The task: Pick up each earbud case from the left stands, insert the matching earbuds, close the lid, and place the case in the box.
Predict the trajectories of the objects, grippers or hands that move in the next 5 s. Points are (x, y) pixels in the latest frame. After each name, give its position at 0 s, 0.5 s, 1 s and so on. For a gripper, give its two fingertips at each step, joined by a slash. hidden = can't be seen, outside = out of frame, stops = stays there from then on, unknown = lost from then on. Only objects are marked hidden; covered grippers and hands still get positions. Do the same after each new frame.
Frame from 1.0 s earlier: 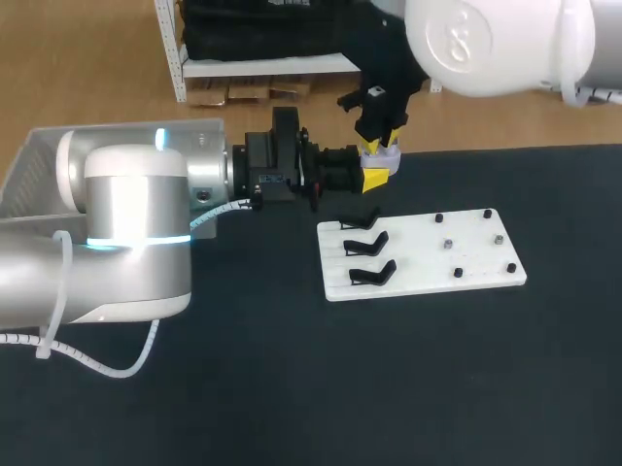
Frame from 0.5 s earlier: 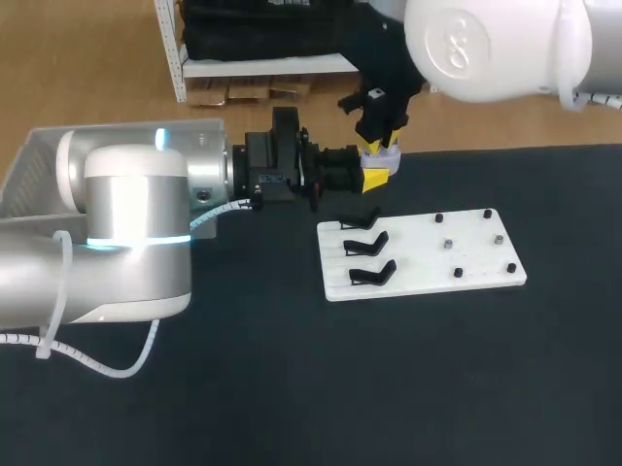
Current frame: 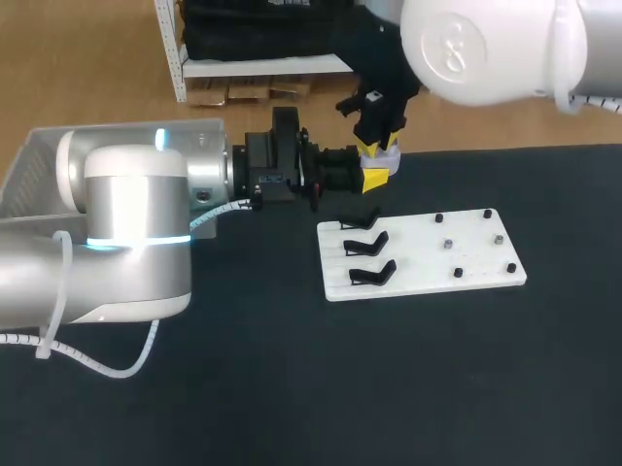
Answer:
lavender earbud case: (380, 159) (379, 159) (380, 159) (382, 158) (380, 157) (380, 157) (380, 157) (381, 159) (328, 126) (207, 123) (150, 150)
robot's left gripper: (382, 162)/(385, 173) (382, 162)/(385, 173) (382, 163)/(385, 174) (383, 163)/(386, 174) (383, 162)/(386, 173) (383, 162)/(386, 173) (383, 162)/(386, 173) (383, 162)/(386, 173) (342, 128)/(345, 140) (202, 120)/(207, 130) (143, 155)/(148, 163)
robot's right gripper: (373, 154)/(382, 149) (372, 156)/(381, 151) (366, 159)/(381, 151) (362, 158)/(386, 145) (359, 126)/(386, 114) (372, 130)/(398, 122) (380, 137)/(406, 131) (382, 132)/(411, 127) (406, 153)/(463, 164) (420, 219)/(479, 239) (428, 242)/(489, 269)

